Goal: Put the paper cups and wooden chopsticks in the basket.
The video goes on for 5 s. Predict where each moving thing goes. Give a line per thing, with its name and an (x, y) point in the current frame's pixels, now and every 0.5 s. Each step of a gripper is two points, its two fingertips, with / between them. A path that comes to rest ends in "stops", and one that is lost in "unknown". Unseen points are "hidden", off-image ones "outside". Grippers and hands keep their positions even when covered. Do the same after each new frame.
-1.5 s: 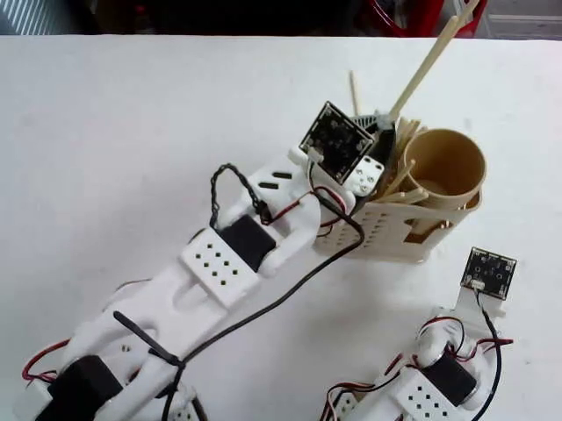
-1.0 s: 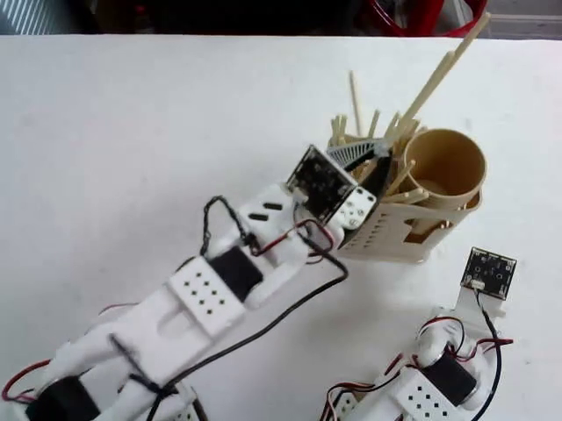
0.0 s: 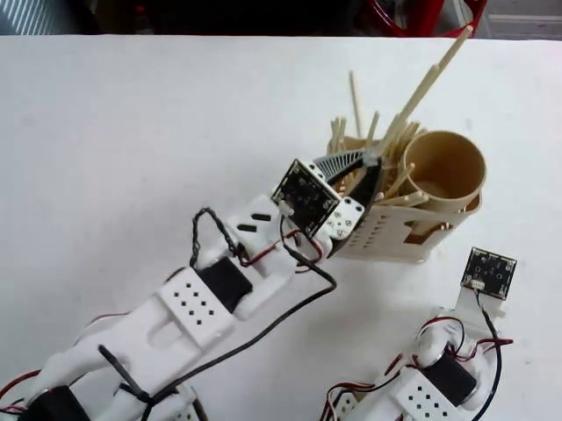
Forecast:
wooden chopstick: (409, 111) (389, 128) (370, 144) (362, 159) (354, 174) (350, 182) stops
wooden chopstick: (384, 145) (368, 157) (353, 170) (350, 173) (348, 176) stops
left gripper: (368, 154)/(377, 159) (356, 165)/(364, 169) (343, 175)/(352, 179) (323, 160)/(333, 164) (303, 144)/(314, 149) (273, 139)/(283, 144) (236, 147)/(246, 150) stops
right gripper: (478, 320)/(486, 324) (478, 320)/(486, 324) (478, 320)/(486, 324) (478, 319)/(487, 322) (479, 318)/(489, 321) (480, 317)/(491, 320) (484, 312)/(498, 315) (496, 293)/(519, 296) (524, 183)/(545, 188) (524, 119)/(551, 125) (486, 131)/(523, 134)

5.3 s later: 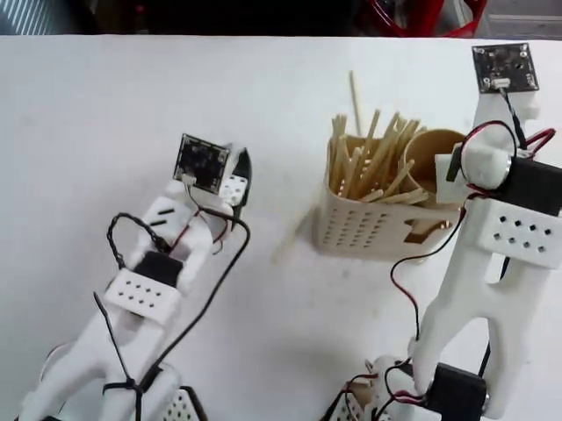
beige perforated basket: (394, 203) (395, 203) (410, 199) (431, 205) (441, 210) stops
stack of brown paper cups: (443, 175) (440, 174) (471, 184) (489, 193) (493, 196) (494, 194) (496, 193) stops
wooden chopstick: (350, 182) (350, 182) (378, 175) (395, 175) (398, 173) (397, 169) stops
wooden chopstick: (346, 178) (346, 177) (374, 167) (391, 169) (394, 172) (393, 169) stops
left gripper: (234, 146)/(245, 149) (234, 146)/(245, 149) (234, 146)/(245, 149) (234, 146)/(245, 149) (235, 147)/(245, 151) (236, 150)/(246, 154) (243, 157)/(254, 162) (257, 171)/(271, 180) (279, 189)/(297, 202) (299, 201)/(320, 218) (301, 198)/(321, 213)
right gripper: (468, 145)/(504, 145) (463, 164)/(484, 164) (497, 182)/(510, 184) (518, 197)/(527, 200) (522, 202)/(531, 206) (521, 201)/(531, 205) (527, 214)/(537, 219) (543, 246)/(552, 256) (537, 283)/(552, 293) (505, 316)/(525, 322) (482, 332)/(493, 335)

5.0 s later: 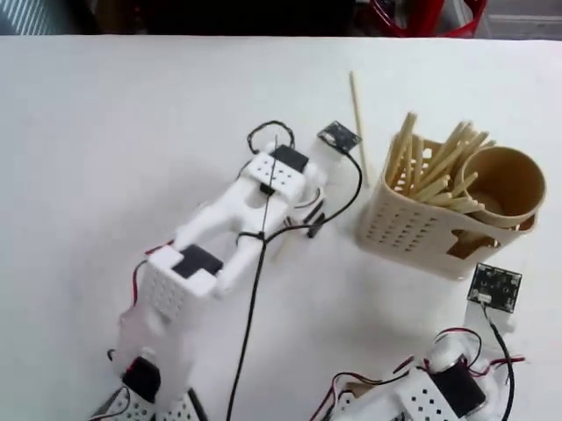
wooden chopstick: (393, 168) (393, 168) (393, 168) (393, 168) hidden hidden hidden hidden (403, 180) stops
wooden chopstick: (310, 205) (312, 203) (283, 177) (353, 96) (459, 72) (490, 92) (493, 104) (454, 136) (414, 167) stops
left gripper: (301, 198)/(321, 213) (310, 196)/(318, 201) (281, 169)/(289, 175) (342, 100)/(350, 106) (440, 84)/(447, 89) (469, 106)/(476, 111) (471, 109)/(484, 121) (384, 85)/(398, 94) (284, 79)/(299, 84) (235, 153)/(251, 159) (235, 153)/(251, 159)
right gripper: (482, 332)/(493, 335) (479, 331)/(489, 334) (479, 331)/(489, 334) (479, 331)/(489, 334) (479, 331)/(489, 334) (479, 331)/(489, 334) (479, 331)/(489, 334) (479, 331)/(489, 334) (482, 331)/(494, 335) (491, 332)/(513, 339) outside

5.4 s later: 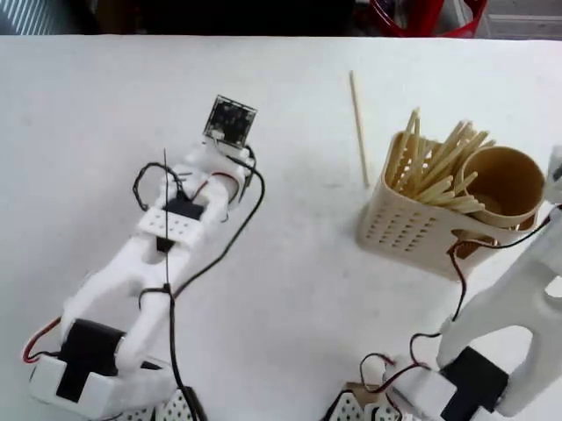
beige perforated basket: (442, 210) (442, 210) (442, 210) (441, 208) (350, 189) (323, 167) (300, 156) (299, 157) (296, 159) (304, 158) (310, 157)
stack of brown paper cups: (499, 192) (499, 192) (498, 191) (496, 189) (388, 171) (343, 125) (314, 104) (315, 104) (315, 106) (325, 105) (337, 100)
wooden chopstick: (397, 165) (397, 165) (397, 165) (395, 163) (296, 186) (271, 178) (255, 175) (255, 174) (252, 172) (260, 165) (277, 153)
wooden chopstick: (403, 180) (403, 180) (403, 180) (401, 178) (297, 198) (270, 189) (256, 182) (256, 181) (253, 180) (259, 173) (272, 161)
wooden chopstick: (414, 167) (414, 167) (414, 167) (413, 165) (312, 179) (275, 172) (263, 168) (263, 167) (261, 165) (268, 157) (284, 144)
left gripper: (235, 153)/(251, 159) (235, 153)/(251, 159) (235, 153)/(251, 159) (214, 146)/(230, 151) (156, 142)/(173, 144) stops
right gripper: outside (529, 189)/(559, 196) (520, 196)/(542, 202) (525, 192)/(534, 195) (421, 166)/(429, 164) (371, 112)/(379, 109) (336, 91)/(345, 87) (336, 93)/(346, 88) (332, 100)/(350, 91) (343, 96)/(373, 83) (380, 84)/(416, 73)

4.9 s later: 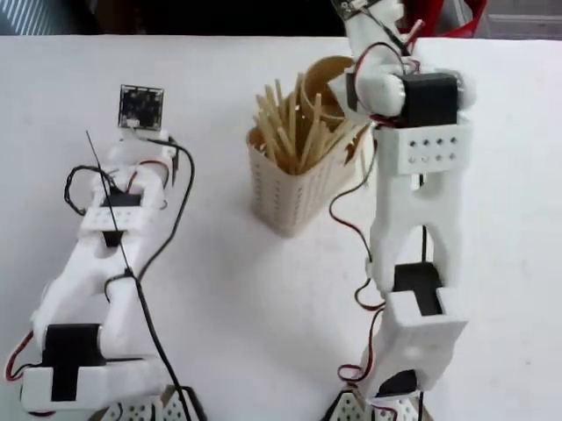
right gripper: (358, 81)/(394, 68) (465, 98)/(502, 93) (416, 156)/(445, 149) (378, 182)/(411, 172) (368, 184)/(403, 172) (368, 184)/(400, 174) (368, 183)/(397, 176) (364, 182)/(390, 176) (369, 183)/(390, 178) (387, 182)/(400, 181) (400, 161)/(410, 162)

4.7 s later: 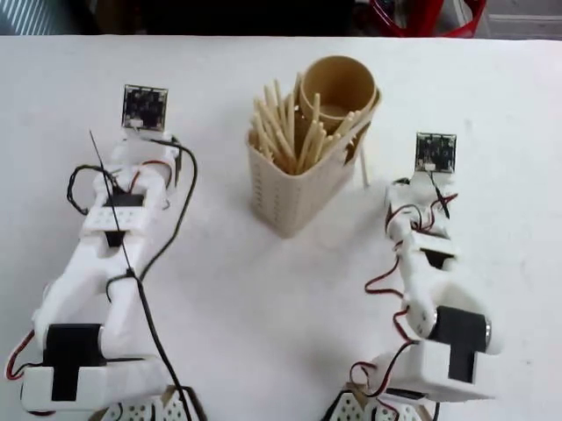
stack of brown paper cups: (337, 100) (337, 100) (337, 100) (343, 102) (350, 104) (335, 96) (328, 91) (337, 97) stops
wooden chopstick: (274, 153) (274, 153) (274, 153) (281, 157) (288, 160) (281, 155) (275, 150) (277, 156) stops
wooden chopstick: (270, 161) (270, 161) (270, 161) (276, 164) (282, 167) (277, 162) (270, 157) (273, 163) stops
wooden chopstick: (283, 144) (283, 144) (283, 144) (290, 147) (297, 150) (287, 145) (280, 139) (285, 146) stops
left gripper: (159, 142)/(176, 144) (162, 142)/(179, 145) (192, 138)/(209, 142) (218, 140)/(234, 146) (243, 143)/(258, 151) (240, 147)/(255, 155) (234, 149)/(249, 157) (215, 151)/(230, 157) (186, 139)/(202, 144) stops
right gripper: (397, 182)/(407, 182) (402, 147)/(411, 148) (360, 162)/(369, 162) (348, 168)/(357, 168) (335, 173)/(344, 173) (326, 166)/(335, 166) (319, 163)/(328, 163) (348, 165)/(357, 165) (376, 169)/(385, 169) (368, 166)/(378, 168) (362, 169)/(376, 172)

